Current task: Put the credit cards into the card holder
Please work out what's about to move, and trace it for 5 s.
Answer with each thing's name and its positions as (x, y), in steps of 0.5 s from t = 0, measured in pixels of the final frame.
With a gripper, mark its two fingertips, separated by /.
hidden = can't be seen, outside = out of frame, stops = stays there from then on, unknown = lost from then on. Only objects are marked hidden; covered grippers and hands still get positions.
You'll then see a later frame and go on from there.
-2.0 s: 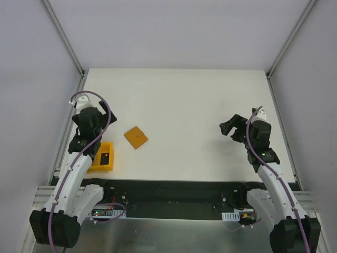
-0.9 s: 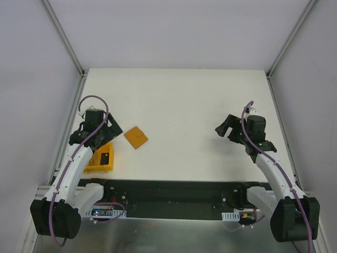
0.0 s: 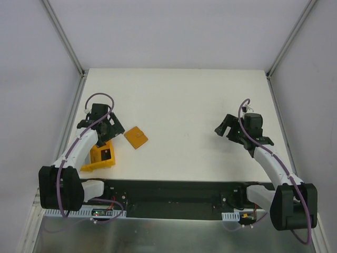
yellow plastic bin with cards: (97, 157) (100, 150) (103, 142) (103, 134) (103, 125) (109, 119) (127, 117) (140, 115) (145, 115) stops
robot's left gripper: (106, 142)/(122, 132) (109, 130)/(122, 122) (113, 125)/(118, 122) (114, 117)/(116, 116) (114, 109)/(115, 108) (122, 103)/(123, 103) (140, 102)/(141, 101) (154, 102)/(155, 101) (161, 104)/(164, 102) (159, 103)/(167, 99) (132, 122)/(142, 118)
robot's right gripper: (216, 130)/(230, 135) (217, 129)/(231, 135) (217, 129)/(232, 135) (218, 130)/(234, 135) (219, 133)/(235, 137) (219, 133)/(235, 137) (219, 133)/(235, 137) (219, 132)/(235, 137) (220, 133)/(236, 137) (219, 133)/(234, 138) (204, 129)/(215, 133)

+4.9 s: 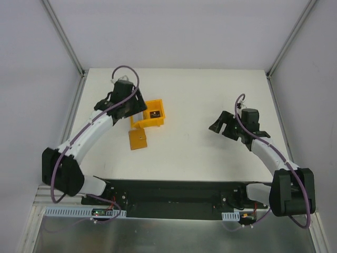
tan leather card holder: (137, 139) (137, 139) (139, 139) (144, 139) (146, 141) (147, 145) (148, 148) (150, 148) (153, 148) (156, 148) (156, 148)
robot's left gripper: (136, 111)/(147, 107) (125, 148)/(134, 144) (130, 143)/(135, 139) (138, 143)/(140, 141) (143, 147)/(144, 145) (140, 148)/(145, 145) (138, 147)/(144, 143) (142, 145)/(146, 143) (141, 146)/(147, 143) (147, 143)/(152, 140) (152, 143)/(154, 142)
robot's right gripper: (209, 128)/(221, 133) (176, 139)/(185, 140) (159, 136)/(167, 137) (152, 139)/(158, 140) (154, 139)/(155, 139) (156, 154)/(156, 154) (156, 152)/(160, 153) (152, 148)/(155, 149) (158, 151)/(159, 151) stops

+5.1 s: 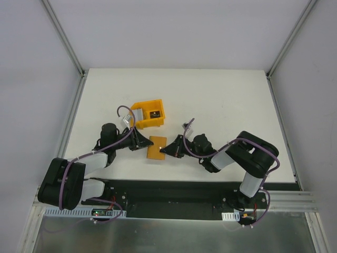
tan leather card holder: (156, 148) (159, 151) (161, 155) (162, 158) (161, 159) (159, 160) (158, 162) (157, 162) (154, 159) stops
robot's left gripper: (152, 143)/(153, 142) (154, 143)/(154, 143) (161, 150)/(161, 150) (160, 151)/(161, 151) (160, 151)/(160, 151) (159, 152)/(160, 152) (157, 153)/(157, 153) (157, 154)/(157, 154) (152, 151)/(152, 151) stops
robot's right gripper: (160, 150)/(161, 150) (169, 152)/(171, 153) (170, 157)/(173, 155) (168, 160)/(171, 159) (165, 158)/(167, 157) (163, 161)/(164, 161) (160, 164)/(160, 164) (162, 173)/(162, 172) (166, 175)/(170, 172) (158, 161)/(166, 160) (162, 162)/(169, 162)

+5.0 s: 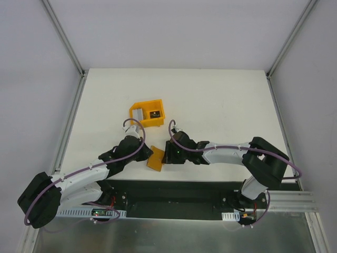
tan leather card holder: (156, 159) (155, 159) (156, 159) (158, 158) (154, 159) (153, 159) (157, 157) (159, 158) (161, 161) (168, 171) (174, 172)
robot's left gripper: (152, 151)/(153, 151) (151, 151)/(151, 151) (145, 152)/(155, 151) (148, 155)/(159, 154) (148, 156)/(157, 155) (149, 156)/(157, 156) (152, 153)/(156, 153) (153, 154)/(155, 154) (157, 153)/(158, 153) (147, 166)/(153, 165) (151, 172)/(157, 171)
robot's right gripper: (163, 162)/(169, 162) (166, 162)/(166, 162) (167, 156)/(167, 156) (164, 156)/(164, 156) (162, 157)/(162, 157) (161, 156)/(161, 156) (160, 154)/(160, 154) (161, 154)/(161, 154) (164, 157)/(164, 157) (169, 169)/(169, 169) (172, 175)/(175, 174)

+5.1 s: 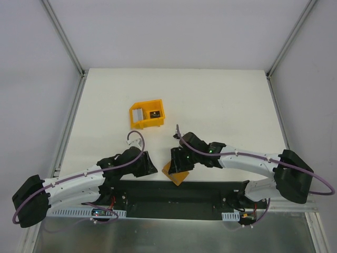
tan leather card holder: (176, 172) (174, 172) (173, 172) (175, 164) (180, 152) hidden hidden (175, 160) stops
robot's left gripper: (151, 172)/(157, 170) (152, 171)/(158, 169) (159, 170)/(165, 169) (163, 171)/(167, 171) (157, 167)/(167, 165) (143, 161)/(155, 158) (132, 160)/(145, 155) (130, 163)/(142, 157) (137, 162)/(150, 157) (138, 161)/(152, 156) (139, 160)/(153, 156)
robot's right gripper: (169, 172)/(175, 171) (178, 164)/(186, 162) (179, 173)/(187, 172) (177, 171)/(181, 172) (182, 161)/(182, 161) (194, 148)/(194, 148) (179, 157)/(181, 156) (173, 156)/(180, 154) (183, 154)/(191, 153) (184, 153)/(187, 152) (184, 154)/(186, 154)

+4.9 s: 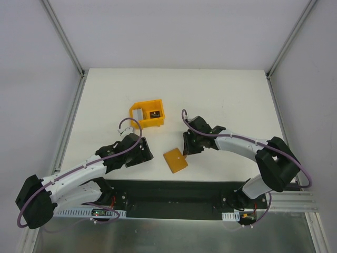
tan leather card holder: (175, 160) (174, 161) (170, 160) (167, 161) (166, 161) (166, 161) (163, 161) stops
robot's left gripper: (139, 160)/(153, 156) (142, 160)/(156, 155) (152, 157)/(165, 153) (159, 158)/(171, 154) (160, 158)/(171, 154) (158, 160)/(168, 156) (158, 159)/(163, 157) (158, 158)/(161, 157) stops
robot's right gripper: (184, 154)/(187, 153) (184, 155)/(184, 155) (178, 153)/(178, 153) (175, 155)/(175, 155) (173, 156)/(173, 156) (172, 156)/(172, 156) stops

